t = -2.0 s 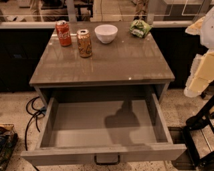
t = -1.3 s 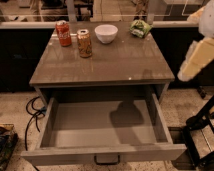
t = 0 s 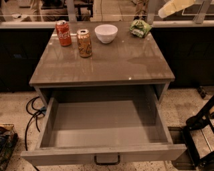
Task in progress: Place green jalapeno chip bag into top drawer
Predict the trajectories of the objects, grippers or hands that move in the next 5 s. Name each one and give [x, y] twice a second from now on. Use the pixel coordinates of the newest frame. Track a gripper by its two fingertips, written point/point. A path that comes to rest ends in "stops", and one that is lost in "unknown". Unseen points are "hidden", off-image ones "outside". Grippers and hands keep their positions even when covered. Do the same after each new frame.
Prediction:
green jalapeno chip bag: [140, 29] [140, 29] [140, 29] [140, 29] [140, 29] [140, 29] [140, 29] [140, 29] [140, 29] [138, 28] [135, 28]
robot gripper with yellow fingers: [161, 14]/[172, 0] [144, 17]/[157, 2] [131, 20]/[145, 8] [129, 22]/[143, 12] [131, 23]/[144, 14] [131, 24]/[143, 15] [130, 25]/[142, 16] [128, 30]/[139, 20] [125, 34]/[136, 23] [128, 33]/[135, 24] [130, 32]/[134, 26]

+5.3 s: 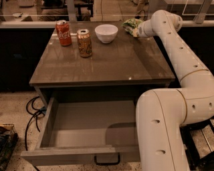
green jalapeno chip bag: [133, 27] [132, 28] [134, 24] [144, 13] [153, 5] [160, 1] hidden hidden hidden [182, 1] [178, 8]
robot gripper with yellow fingers: [131, 31]/[134, 27] [130, 31]/[133, 27] [133, 27]/[135, 24] [141, 13]/[143, 10] [150, 4]/[152, 3] [157, 0]/[159, 0] outside outside outside outside outside

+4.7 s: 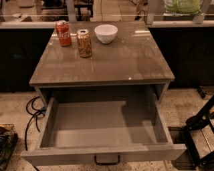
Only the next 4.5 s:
green jalapeno chip bag: [182, 1] [176, 11] [171, 21] [159, 36] [139, 65] [127, 66] [114, 66] [116, 77] [117, 109] [117, 130]
robot gripper with yellow fingers: outside outside [183, 15]/[185, 12] [173, 32]/[175, 29] [155, 64]/[157, 60] [141, 63]/[143, 59] [127, 61]/[129, 58] [128, 62]/[131, 56] [124, 65]/[133, 54] [122, 66]/[133, 53]

